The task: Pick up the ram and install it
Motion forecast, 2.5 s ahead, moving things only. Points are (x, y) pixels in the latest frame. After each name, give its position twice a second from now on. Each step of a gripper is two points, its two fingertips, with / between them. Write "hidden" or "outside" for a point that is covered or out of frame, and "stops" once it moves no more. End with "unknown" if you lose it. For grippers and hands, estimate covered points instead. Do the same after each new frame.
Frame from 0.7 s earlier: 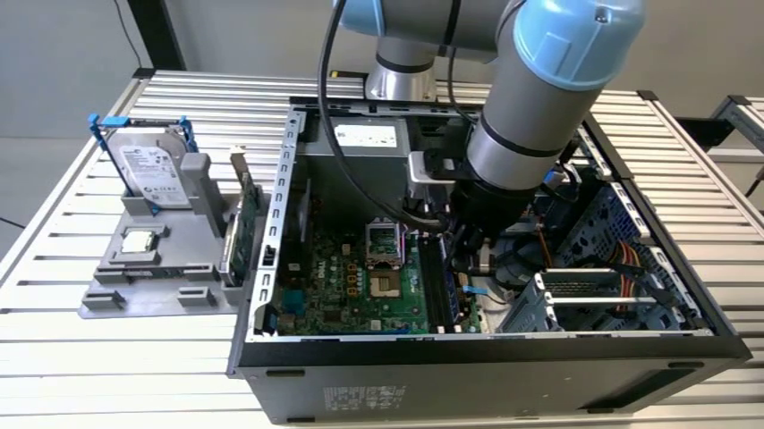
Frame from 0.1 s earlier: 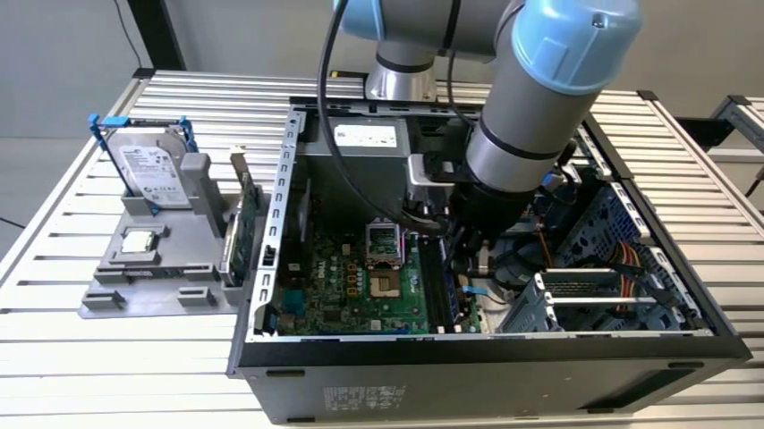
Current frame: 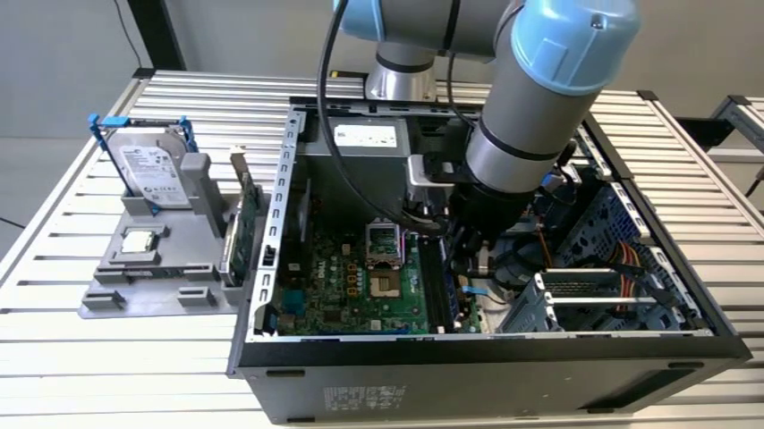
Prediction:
gripper: (450, 271)/(450, 271) (451, 271)/(451, 271) (454, 261)/(454, 261) (458, 251)/(458, 251) (460, 246)/(460, 246) (462, 239)/(462, 239)

